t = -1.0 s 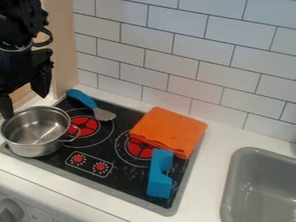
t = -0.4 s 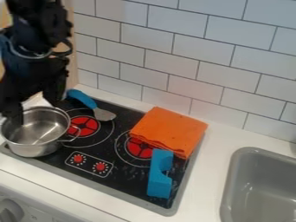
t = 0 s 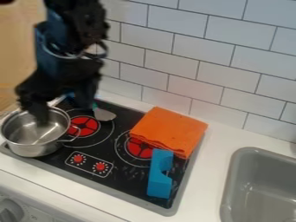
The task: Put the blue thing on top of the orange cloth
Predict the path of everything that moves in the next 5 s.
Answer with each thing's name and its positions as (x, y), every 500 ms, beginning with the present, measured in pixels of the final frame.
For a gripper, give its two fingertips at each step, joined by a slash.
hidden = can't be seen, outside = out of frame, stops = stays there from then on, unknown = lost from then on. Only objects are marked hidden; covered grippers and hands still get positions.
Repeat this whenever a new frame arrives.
blue arch block: (160, 173) (160, 173) (160, 173) (164, 177) (168, 182) (167, 183) (167, 182) (164, 168) (159, 132) (157, 116) (160, 119)
black robot gripper: (44, 124)/(86, 108) (91, 147)/(132, 136) (125, 164)/(167, 152) (136, 184)/(177, 174) (146, 191)/(182, 183) (148, 190)/(180, 182) (148, 189)/(179, 182) (145, 174)/(177, 166) (141, 138)/(170, 130) (140, 121)/(166, 114) (145, 125)/(170, 118)

